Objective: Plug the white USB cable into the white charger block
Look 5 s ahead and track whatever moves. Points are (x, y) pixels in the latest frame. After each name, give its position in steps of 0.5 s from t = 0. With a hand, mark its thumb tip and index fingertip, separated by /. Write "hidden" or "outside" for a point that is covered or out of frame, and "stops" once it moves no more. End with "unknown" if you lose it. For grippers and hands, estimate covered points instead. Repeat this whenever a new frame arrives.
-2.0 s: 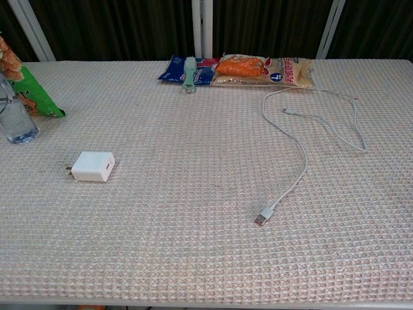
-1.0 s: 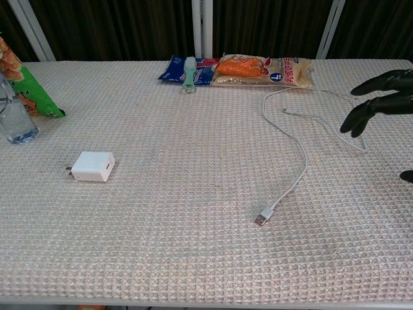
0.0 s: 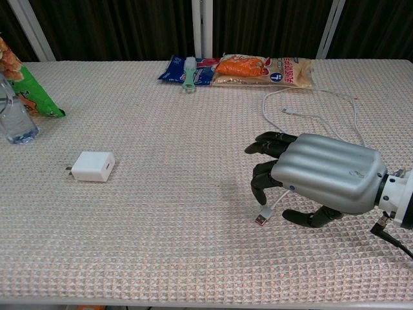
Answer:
white charger block: (93, 166) (93, 166) (93, 166) (93, 166) (93, 166) (93, 166) (93, 166) (93, 166) (94, 165) (103, 151) (123, 113)
white USB cable: (308, 136) (308, 136) (308, 136) (309, 129) (315, 114) (322, 107) (323, 109) (323, 111) (324, 112) (321, 111) (306, 111)
left robot hand: outside outside outside outside outside (74, 172)/(110, 138) (78, 177)/(108, 146) (79, 181)/(103, 154) (83, 178)/(103, 154) (97, 164)/(97, 139) (120, 126)/(114, 101)
right robot hand: (283, 214)/(264, 204) (275, 216)/(261, 208) (273, 215)/(263, 209) (277, 187)/(267, 180) (307, 121)/(297, 112) (333, 81)/(324, 72) (336, 88)/(327, 79) (338, 96)/(330, 87) (341, 98)/(333, 88) (327, 94)/(319, 84) (258, 94)/(251, 85)

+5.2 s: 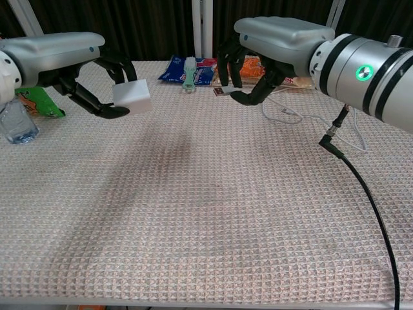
white charger block: (132, 98) (146, 85) (152, 82) (156, 83) (157, 85) (156, 89) (158, 90) (159, 92) (161, 93) (145, 121) (143, 149)
white USB cable: (299, 110) (289, 108) (287, 109) (286, 109) (285, 110) (285, 110) (284, 111) (284, 111) (285, 111) (277, 118) (276, 126)
left robot hand: (128, 111)/(121, 85) (144, 99)/(133, 73) (150, 97)/(138, 69) (154, 98)/(142, 69) (155, 101)/(143, 72) (154, 105)/(143, 75) (156, 106)/(145, 76) (159, 107)/(148, 77) (161, 107)/(148, 79) (145, 134)/(135, 110) (112, 140)/(124, 100)
right robot hand: (230, 94)/(225, 86) (196, 85)/(193, 76) (191, 84)/(188, 76) (188, 86)/(185, 77) (187, 88)/(184, 80) (185, 92)/(183, 83) (183, 94)/(181, 85) (183, 95)/(181, 87) (194, 114)/(185, 68) (256, 106)/(248, 56) (331, 95)/(321, 42)

